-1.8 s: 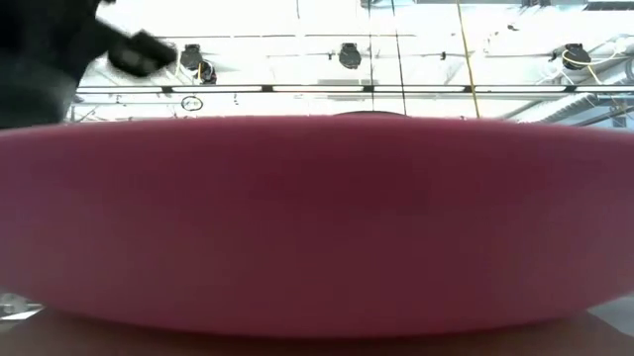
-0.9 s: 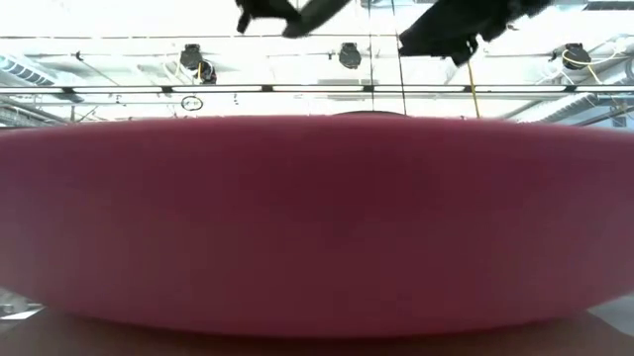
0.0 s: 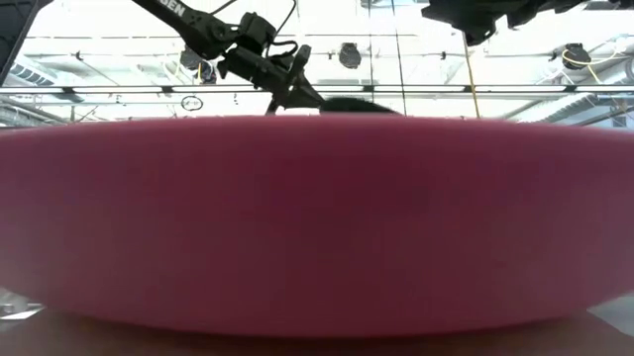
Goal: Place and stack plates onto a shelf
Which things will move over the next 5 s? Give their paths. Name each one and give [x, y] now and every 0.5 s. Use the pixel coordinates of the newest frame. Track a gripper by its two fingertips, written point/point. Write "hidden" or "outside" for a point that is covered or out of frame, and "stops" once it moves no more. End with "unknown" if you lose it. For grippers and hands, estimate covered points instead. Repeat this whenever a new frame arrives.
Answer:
robot's left gripper: [323, 103]/[325, 100] [320, 71]/[324, 59] [240, 49]/[241, 45] [207, 75]/[206, 69] [205, 83]/[203, 78] [205, 90]/[204, 84] [204, 100]/[203, 94] [204, 105]/[202, 100] [203, 110]/[201, 105] stops
robot's right gripper: outside/[423, 12] [434, 3]/[425, 16] outside outside [504, 50]/[491, 69] [551, 106]/[531, 117] outside outside outside outside outside

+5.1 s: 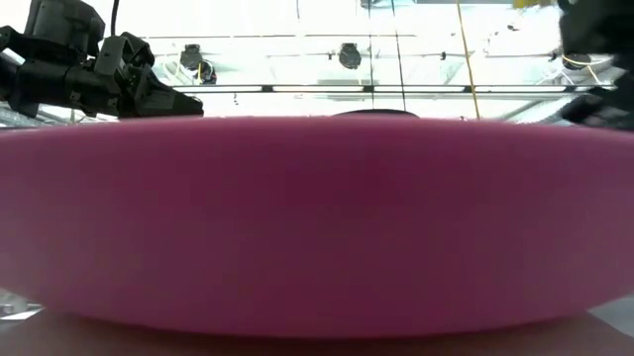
dark green plate: hidden hidden [326, 12] [273, 64] [263, 99] [263, 102] [263, 102] hidden hidden [268, 127] [268, 127]
robot's left gripper: [203, 111]/[201, 105] [203, 110]/[201, 105] [206, 92]/[204, 86] [200, 110]/[199, 105] [193, 121]/[192, 118] [194, 120]/[193, 116] [194, 120]/[193, 116] [195, 116]/[194, 112] [179, 127]/[177, 122] [132, 127]/[128, 126] [38, 174]/[24, 173]
robot's right gripper: outside [418, 20]/[418, 20] [360, 24]/[360, 24] [318, 82]/[318, 82] [309, 113]/[309, 113] [310, 116]/[311, 116] [312, 117]/[313, 118] [308, 107]/[313, 111] [309, 18]/[313, 22] outside outside

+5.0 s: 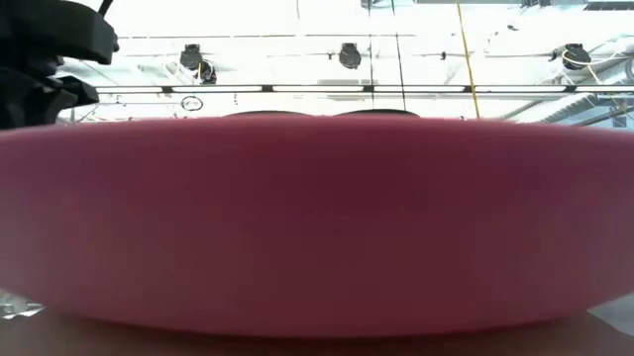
beige plate: hidden hidden hidden [91, 113] [212, 68] [250, 77] [260, 103] [267, 121] stops
robot's left gripper: [38, 174]/[24, 173] [16, 187]/outside [24, 223]/[10, 225] outside [200, 38]/[200, 38] [246, 77]/[245, 76] [263, 93]/[260, 95] outside outside outside [207, 0]/outside
robot's right gripper: outside outside outside outside outside outside outside [397, 79]/[391, 80] [405, 197]/[396, 191] [381, 236]/[374, 228] [374, 188]/[373, 187]

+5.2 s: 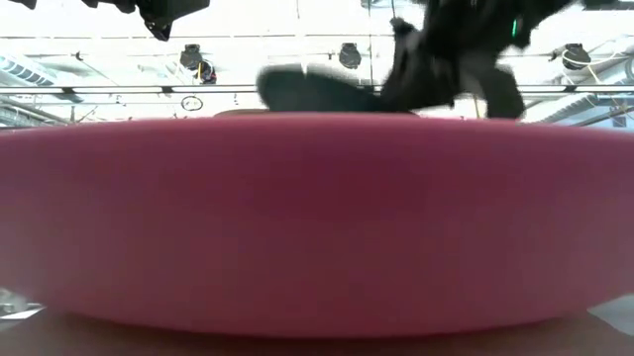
pink plate: [317, 223] [317, 223] [317, 223] [317, 223] [317, 223] [317, 223] [317, 223] [309, 161] [292, 58] [279, 34] [276, 80]
dark green plate: [335, 103] [319, 22] [291, 63] [268, 99] [268, 111] [268, 116] [268, 116] [268, 116] hidden [268, 116] [268, 118]
robot's left gripper: [207, 1]/outside outside [196, 18]/[187, 2] [195, 30]/[186, 14] [188, 39]/[176, 23] [132, 109]/[71, 111] [95, 145]/outside [102, 221]/[98, 223] [184, 54]/[183, 55] [242, 40]/[241, 41] [252, 96]/[251, 97]
robot's right gripper: [369, 124]/[369, 124] [315, 12]/[315, 12] [266, 64]/[266, 64] [269, 87]/[274, 85] [282, 33]/[289, 30] outside [327, 13]/[330, 19] [330, 27]/[333, 31] outside/[334, 3] outside outside

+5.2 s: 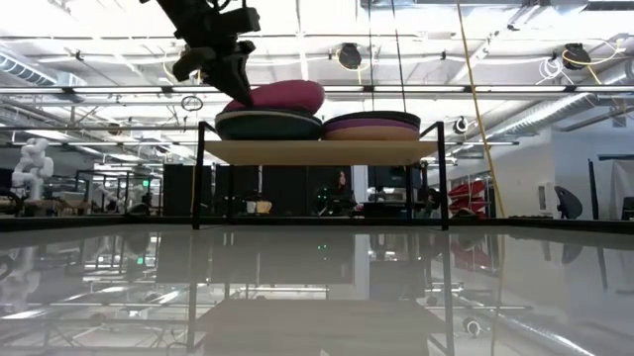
pink plate: [274, 101] [271, 104] [269, 111] stops
robot's left gripper: [251, 104]/[251, 104] [244, 105]/[238, 109] [229, 50]/[226, 52] [217, 7]/[212, 2] outside outside [134, 20]/[133, 19] [152, 67]/[151, 66] [152, 69]/[151, 68] [151, 75]/[150, 74] [151, 84]/[150, 83]
robot's right gripper: outside outside outside outside outside [470, 19]/[470, 19] [477, 53]/[477, 53] [482, 90]/[482, 90] [495, 98]/[495, 98] [501, 87]/[501, 87] [501, 97]/[501, 97]

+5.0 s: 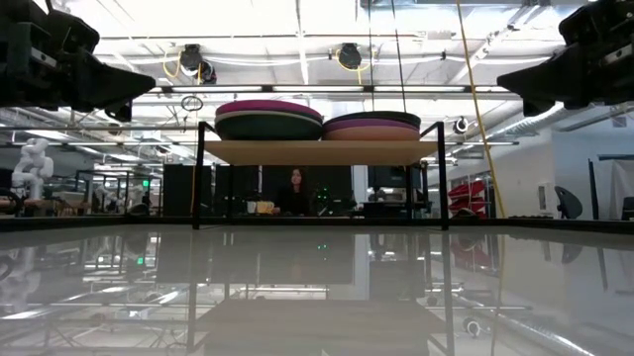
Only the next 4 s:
robot's left gripper: [151, 84]/[150, 83] [155, 105]/[154, 105] [154, 104]/[153, 103] [148, 87]/[146, 86] [141, 75]/[139, 74] [142, 74]/[140, 73] [146, 94]/[144, 93] [151, 120]/[150, 119] [152, 117]/[150, 117]
robot's right gripper: [501, 97]/[501, 97] [501, 98]/[501, 98] [500, 109]/[500, 109] [500, 112]/[500, 112] [500, 112]/[500, 112] [500, 112]/[500, 112] [500, 112]/[500, 112] [494, 77]/[494, 77] [494, 63]/[494, 63]

